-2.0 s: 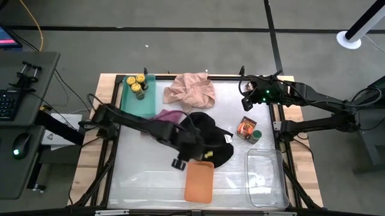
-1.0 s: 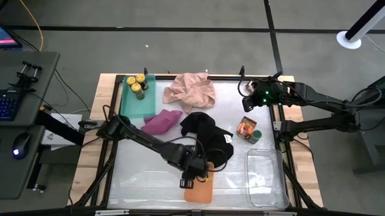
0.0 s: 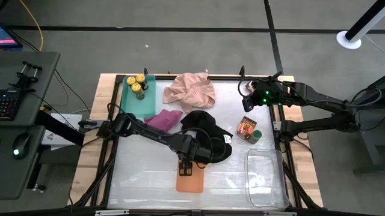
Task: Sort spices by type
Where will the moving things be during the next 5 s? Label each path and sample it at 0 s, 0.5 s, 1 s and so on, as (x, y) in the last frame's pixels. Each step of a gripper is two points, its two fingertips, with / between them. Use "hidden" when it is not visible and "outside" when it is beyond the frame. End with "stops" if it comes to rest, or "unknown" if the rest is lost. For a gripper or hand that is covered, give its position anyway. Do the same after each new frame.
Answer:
robot's left gripper: (186, 153)/(186, 163) (189, 148)/(188, 163) (188, 102)/(192, 118) (181, 104)/(184, 115) (181, 106)/(183, 116) (181, 106)/(184, 115) (182, 104)/(185, 112) stops
robot's right gripper: (244, 98)/(244, 98) (243, 97)/(243, 97) (250, 116)/(250, 116) (251, 130)/(251, 130) (255, 134)/(259, 132) (252, 132)/(259, 121) (253, 137)/(258, 126) (253, 136)/(260, 126) (250, 136)/(258, 129) (249, 132)/(254, 127) (216, 146)/(216, 139)

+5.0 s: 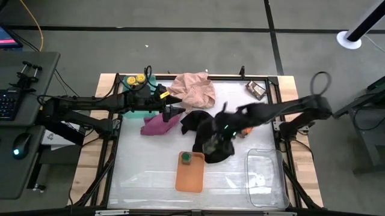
robot's left gripper: (182, 101)/(185, 110) (182, 101)/(185, 110) (182, 101)/(185, 109) (182, 101)/(185, 109) (181, 107)/(184, 116) (175, 139)/(175, 140) (170, 155)/(170, 155) (175, 163)/(175, 163) (180, 164)/(180, 164) stops
robot's right gripper: (216, 146)/(216, 139) (204, 160)/(202, 152) (203, 160)/(202, 152) (203, 160)/(203, 149) (214, 155)/(213, 147) (207, 167)/(207, 167) (201, 167)/(201, 167) (198, 165)/(198, 165) (198, 165)/(198, 165) (197, 164)/(197, 164) (194, 163)/(194, 163)

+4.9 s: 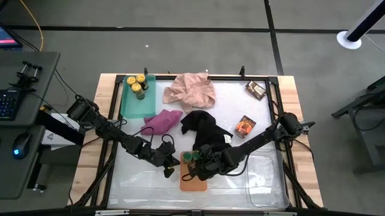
robot's left gripper: (180, 164)/(180, 164) (180, 165)/(180, 165) (175, 145)/(175, 145) (171, 140)/(171, 140) (171, 139)/(171, 139) (172, 131)/(172, 131) (170, 131)/(170, 131) (169, 131)/(169, 131) (169, 129)/(169, 129) (171, 123)/(171, 123) (171, 122)/(171, 122)
robot's right gripper: (195, 162)/(195, 162) (197, 170)/(197, 170) (227, 138)/(227, 138) (239, 128)/(243, 128) (237, 121)/(247, 124) (238, 121)/(248, 124) (236, 123)/(245, 128) (241, 128)/(246, 129) (238, 116)/(239, 116) (245, 148)/(246, 148) (262, 169)/(262, 169)

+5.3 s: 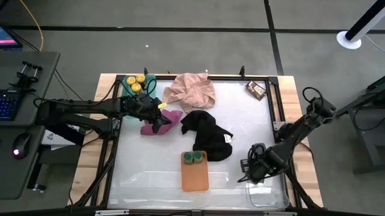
orange spice box: hidden (256, 172) (255, 170) (255, 170) (255, 170) (255, 170) (256, 169) (256, 169) (256, 168) (256, 166) (257, 162)
clear plastic tray: (267, 178) (267, 178) (267, 178) (267, 178) (267, 178) (267, 178) (268, 178) (268, 177) (268, 176) (268, 174) (268, 170)
robot's left gripper: (171, 122)/(171, 122) (171, 122)/(171, 122) (171, 122)/(171, 122) (176, 122)/(176, 122) (178, 102)/(178, 102) (176, 95)/(176, 95) (175, 101)/(175, 101) (173, 99)/(173, 99) (170, 93)/(170, 93) (169, 89)/(169, 89) (168, 87)/(168, 87)
robot's right gripper: (256, 166)/(256, 166) (251, 167)/(256, 166) (244, 138)/(252, 136) (246, 98)/(253, 97) (246, 90)/(252, 86) (243, 82)/(250, 79) (244, 78)/(248, 80) (252, 86)/(254, 85) (253, 95)/(253, 95) (260, 89)/(260, 89) (256, 86)/(256, 86)

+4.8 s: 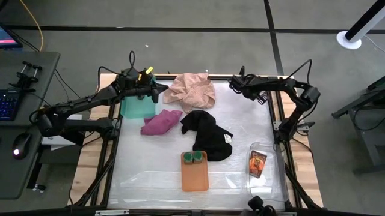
brown spice box: (256, 90) (256, 90) (255, 90) (250, 95) (244, 102) (247, 125) (247, 127) (248, 126) (246, 126) (246, 125) (253, 127)
robot's right gripper: (256, 89)/(256, 89) (253, 83)/(253, 83) (250, 85)/(250, 85) (248, 92)/(248, 92) (241, 105)/(241, 105) (248, 125)/(248, 125) (253, 123)/(255, 123) (249, 124)/(257, 126) (246, 124)/(252, 126) (247, 121)/(248, 121) (258, 124)/(258, 124)

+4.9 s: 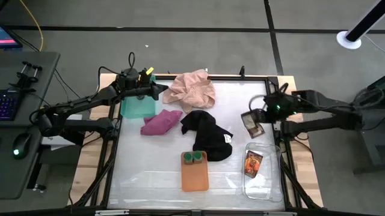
brown spice box: (253, 124) (254, 136) (255, 149) (256, 161) (259, 164) stops
robot's left gripper: (168, 87)/(168, 87) (168, 88)/(168, 88) (169, 89)/(169, 89) (169, 89)/(169, 89) (170, 89)/(170, 89) (170, 94)/(170, 94) (176, 105)/(176, 105) (154, 108)/(154, 108) (153, 116)/(153, 116) stops
robot's right gripper: (255, 121)/(255, 121) (265, 155)/(265, 155) (259, 165)/(259, 165) (257, 158)/(259, 158) (255, 156)/(261, 155) (228, 112)/(232, 111) (206, 88)/(206, 88) (218, 79)/(218, 79) (231, 90)/(231, 90) (242, 104)/(242, 104) (237, 110)/(237, 110)

